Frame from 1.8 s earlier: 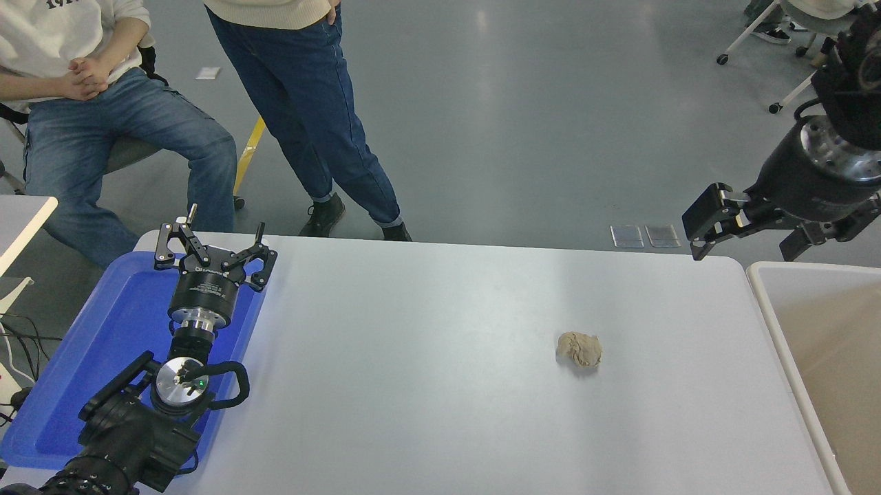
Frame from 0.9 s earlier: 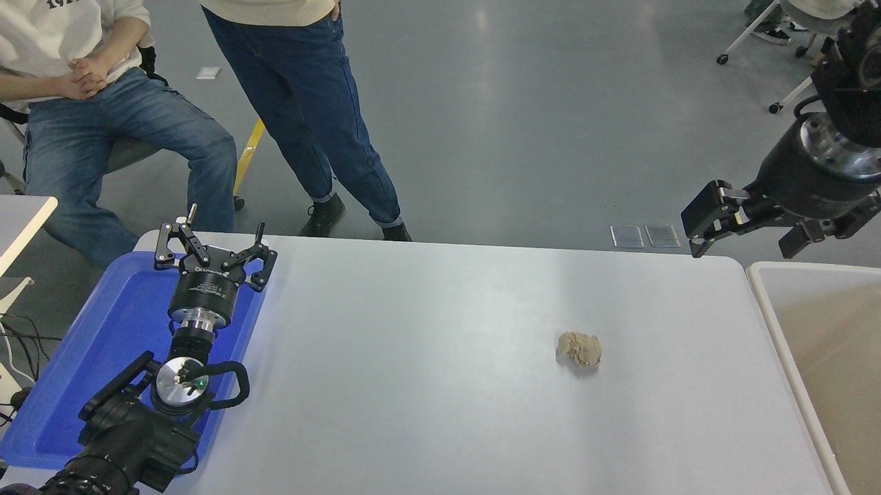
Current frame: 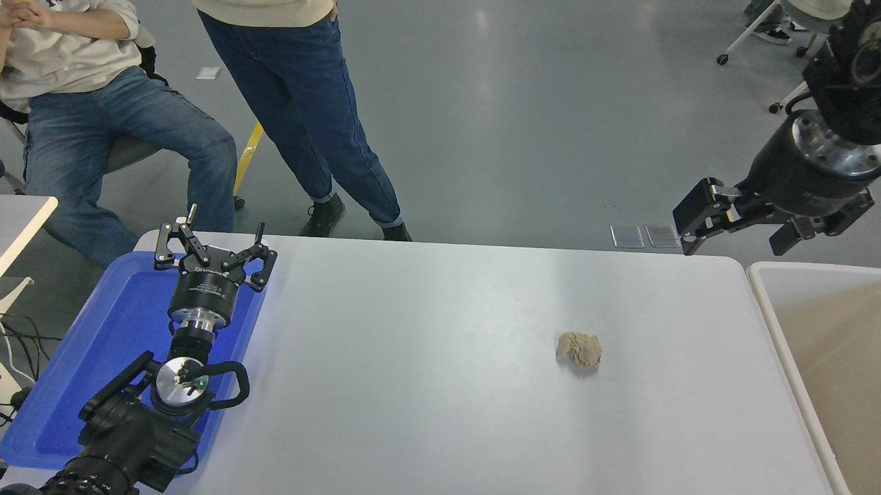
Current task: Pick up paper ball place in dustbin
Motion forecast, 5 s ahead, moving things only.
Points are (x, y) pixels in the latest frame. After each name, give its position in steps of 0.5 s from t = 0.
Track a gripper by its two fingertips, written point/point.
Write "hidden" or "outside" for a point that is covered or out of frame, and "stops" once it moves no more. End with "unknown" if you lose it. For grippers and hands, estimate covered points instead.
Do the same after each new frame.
robot's right gripper: (692, 247)/(774, 247) (676, 252)/(756, 252) (617, 268)/(686, 267) (573, 293)/(632, 289) (571, 315)/(624, 308) (565, 332)/(616, 326) (561, 334)/(611, 330) (561, 344)/(607, 340) (563, 346)/(597, 344) (577, 355)/(577, 355) (589, 352)/(589, 352)

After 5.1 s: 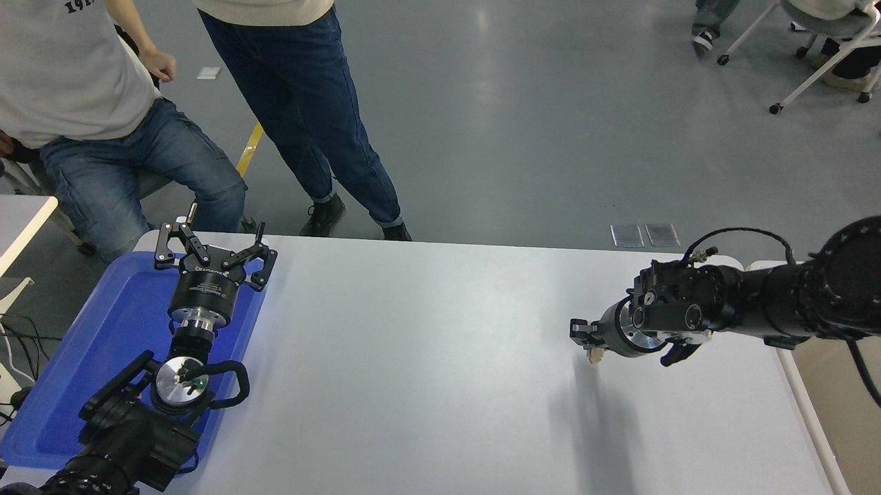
crumpled brown paper ball: (595, 344) (622, 321) (669, 280) (685, 243) (794, 244) hidden hidden hidden hidden hidden hidden
robot's right gripper: (595, 345)/(595, 345) (625, 313)/(625, 313) (668, 280)/(668, 280) (677, 231)/(677, 231) (760, 231)/(760, 231) outside outside outside outside outside outside

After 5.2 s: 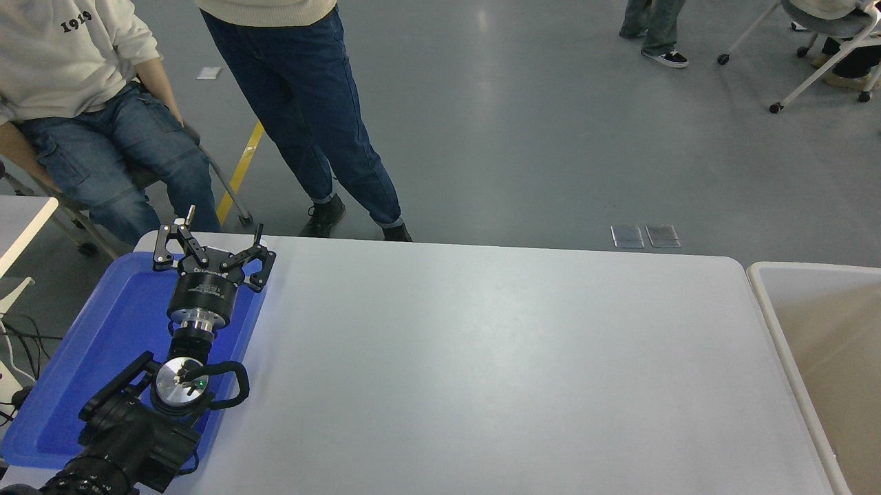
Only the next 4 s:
robot's right gripper: outside outside outside outside outside outside (839, 248)/(826, 301) (758, 228)/(723, 272) (728, 220)/(682, 256)

